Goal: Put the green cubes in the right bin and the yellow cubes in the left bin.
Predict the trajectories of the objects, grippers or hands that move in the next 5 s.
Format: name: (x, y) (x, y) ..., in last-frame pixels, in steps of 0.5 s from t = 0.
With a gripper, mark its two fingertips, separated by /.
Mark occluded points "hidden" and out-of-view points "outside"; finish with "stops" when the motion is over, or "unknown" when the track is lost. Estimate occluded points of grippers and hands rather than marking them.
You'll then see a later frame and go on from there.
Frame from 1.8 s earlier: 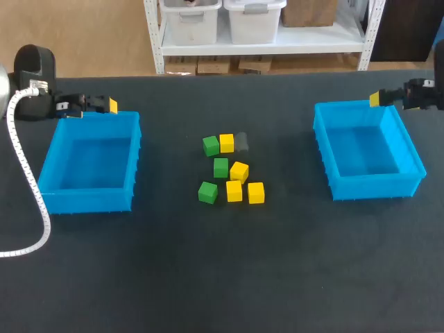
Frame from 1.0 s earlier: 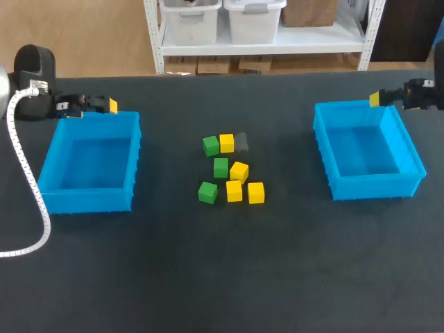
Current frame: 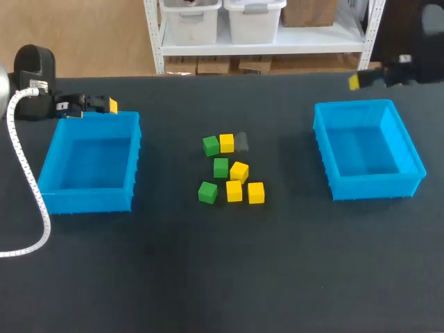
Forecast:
robot's right gripper: (352, 85)/(385, 83) (294, 81)/(329, 74) (244, 95)/(282, 90) (208, 129)/(247, 121) (206, 149)/(244, 141) (201, 163)/(240, 156) (200, 168)/(240, 163) (203, 165)/(242, 160) (200, 169)/(239, 162) (206, 171)/(233, 166) (215, 170)/(229, 168)

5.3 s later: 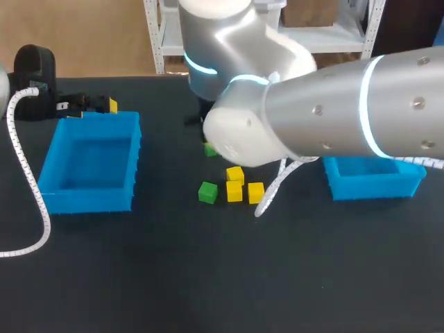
green cube: hidden hidden hidden (339, 111) (372, 130) (375, 146) stops
robot's right gripper: (214, 147)/(228, 144) (238, 112)/(252, 110) (283, 103)/(298, 103) (336, 112)/(351, 113) (364, 126)/(379, 129) (327, 112)/(367, 112) (269, 104)/(307, 96) (228, 110)/(264, 100) (210, 131)/(241, 112) (225, 135)/(240, 107) (222, 140)/(218, 111)

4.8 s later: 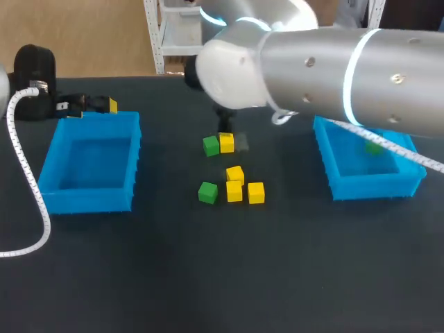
green cube: (211, 146) (211, 146) (211, 146) (211, 146) (210, 142) (212, 118) (247, 91) (303, 92) (350, 110) (359, 137) (348, 148)
robot's right gripper: (226, 134)/(230, 104) (216, 145)/(208, 117) (213, 153)/(206, 126) (214, 157)/(209, 132) (211, 149)/(210, 139) (208, 123)/(209, 113) (240, 93)/(246, 83) (298, 91)/(308, 82) (348, 117)/(360, 111) (348, 135)/(366, 127) (305, 116)/(336, 94)

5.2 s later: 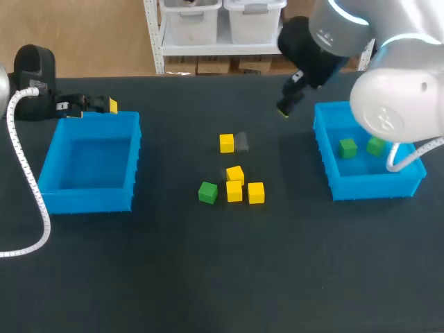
green cube: (207, 193) (207, 193) (207, 193) (207, 193) (207, 193) (207, 193) hidden hidden (274, 120) (336, 108) (367, 113)
robot's right gripper: (285, 112)/(313, 87) (239, 130)/(259, 99) (215, 163)/(231, 134) (207, 186)/(222, 157) (205, 205)/(218, 176) (203, 210)/(215, 180) (205, 202)/(210, 189) (210, 165)/(216, 154) (264, 109)/(274, 100) (335, 116)/(348, 112) (358, 116)/(371, 113)

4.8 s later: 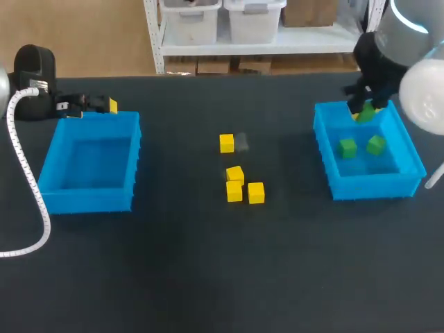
green cube: (366, 113) (368, 112) (359, 126) (353, 134) stops
robot's left gripper: (82, 114)/(114, 110) (82, 114)/(114, 110) (82, 114)/(114, 110) (82, 114)/(114, 110) (82, 114)/(114, 110) (89, 81)/(120, 90) (142, 68)/(166, 85) (190, 77)/(207, 97) (222, 98)/(233, 119) (224, 117)/(233, 137) (217, 132)/(226, 155)
robot's right gripper: (356, 117)/(369, 114) (357, 116)/(372, 113) (345, 117)/(383, 110) stops

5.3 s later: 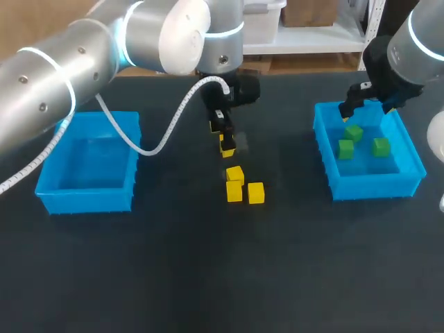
yellow cube: (227, 143) (227, 143) (226, 143) (221, 125) (157, 87) (132, 132) (106, 176) (96, 194) stops
robot's left gripper: (216, 132)/(227, 155) (221, 133)/(231, 156) (223, 138)/(229, 150) (219, 122)/(226, 129) (152, 86)/(163, 91) (97, 133)/(110, 136) (74, 158)/(103, 165) (132, 125)/(163, 142) (192, 117)/(217, 137) (214, 126)/(243, 143) (214, 149)/(247, 161)

